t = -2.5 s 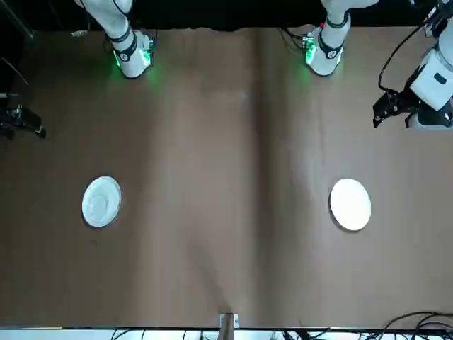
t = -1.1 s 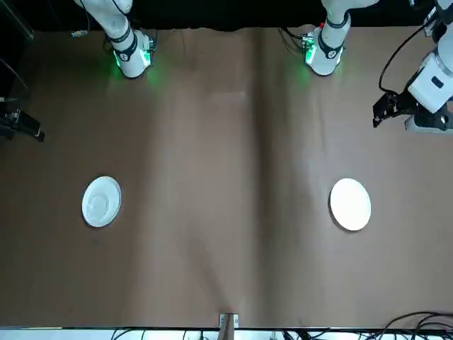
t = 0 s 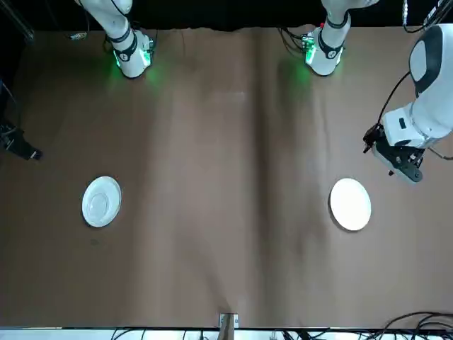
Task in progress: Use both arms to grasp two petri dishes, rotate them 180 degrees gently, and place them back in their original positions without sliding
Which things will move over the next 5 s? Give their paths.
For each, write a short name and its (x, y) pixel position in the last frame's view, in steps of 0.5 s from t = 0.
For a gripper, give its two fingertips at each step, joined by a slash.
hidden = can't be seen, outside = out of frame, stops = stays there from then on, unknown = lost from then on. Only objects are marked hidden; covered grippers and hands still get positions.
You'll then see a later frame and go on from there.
left gripper: (20, 132)/(30, 159) (33, 146)/(39, 177) (47, 160)/(49, 193) (64, 171)/(64, 203) (80, 182)/(79, 210) (91, 194)/(89, 213) (94, 204)/(93, 219) (95, 209)/(93, 223) (97, 211)/(94, 225) (98, 211)/(95, 224) (99, 208)/(97, 223)
right gripper: (390, 175)/(379, 158) (386, 191)/(374, 171) (381, 205)/(369, 183) (364, 207)/(357, 186) (352, 207)/(349, 189) (350, 204)/(347, 192) (349, 204)/(347, 193) (348, 203)/(346, 193) (347, 202)/(344, 193) stops

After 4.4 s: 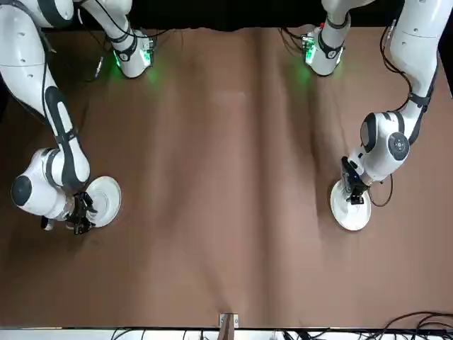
clear petri dish: (98, 205) (98, 202) (98, 199) (98, 199) (98, 199) (97, 199) (97, 200) (92, 200) (86, 199) (80, 199) (74, 202)
clear petri dish: (349, 205) (349, 205) (349, 205) (349, 205) (349, 205) (357, 206) (366, 206) (367, 206) (366, 205) (365, 204) (361, 204)
left gripper: (98, 212)/(95, 225) (99, 209)/(97, 223) (100, 207)/(98, 221) (98, 204)/(98, 218) (98, 205)/(97, 219) (100, 206)/(99, 217) (102, 207)/(101, 215) (98, 208)/(97, 215) (92, 208)/(91, 215) (86, 208)/(85, 215) (82, 209)/(80, 215)
right gripper: (347, 200)/(344, 193) (346, 199)/(344, 193) (345, 197)/(344, 192) (345, 196)/(344, 192) (347, 197)/(345, 193) (355, 201)/(350, 194) (365, 205)/(356, 196) (368, 206)/(357, 198) (368, 207)/(357, 199) (368, 207)/(356, 200) (363, 209)/(354, 200)

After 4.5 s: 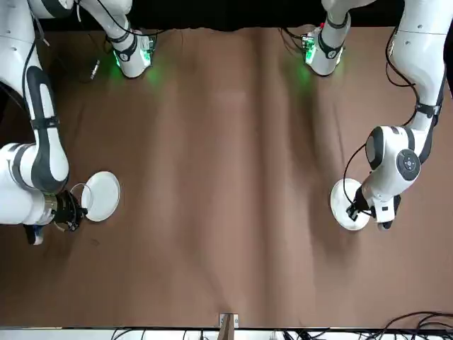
clear petri dish: (81, 199) (74, 202) (68, 205) (64, 206) (72, 203) (81, 201) (85, 202) (88, 203) (94, 201) (98, 199) (98, 198)
clear petri dish: (365, 204) (361, 204) (357, 205) (353, 205) stops
left gripper: (86, 208)/(86, 215) (82, 209)/(81, 215) (78, 209)/(76, 216) (77, 208)/(73, 215) (85, 201)/(78, 209) (90, 195)/(83, 209) (92, 192)/(86, 212) (94, 191)/(88, 215) (97, 189)/(91, 214) (99, 187)/(94, 211) (100, 186)/(95, 211)
right gripper: (368, 207)/(356, 200) (363, 209)/(354, 200) (358, 210)/(352, 200) (353, 212)/(350, 200) (351, 211)/(350, 200) (351, 212)/(350, 200) (359, 214)/(353, 200) (367, 220)/(359, 200) (369, 220)/(369, 199) (380, 212)/(387, 197) (382, 201)/(393, 190)

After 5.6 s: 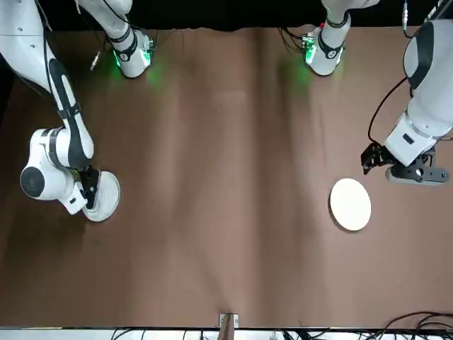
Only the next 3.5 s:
left gripper: (100, 183)/(93, 212) (94, 180)/(85, 213) (88, 177)/(78, 214) (61, 178)/(56, 207) (39, 180)/(37, 203) (25, 150)/(20, 173) (17, 111)/(11, 140) (14, 95)/(7, 125)
right gripper: (389, 176)/(403, 172) (404, 161)/(416, 157) (418, 147)/(428, 142) (424, 135)/(434, 131) (430, 122)/(440, 120) (429, 119)/(439, 117) (417, 121)/(427, 119) (415, 122)/(425, 120)

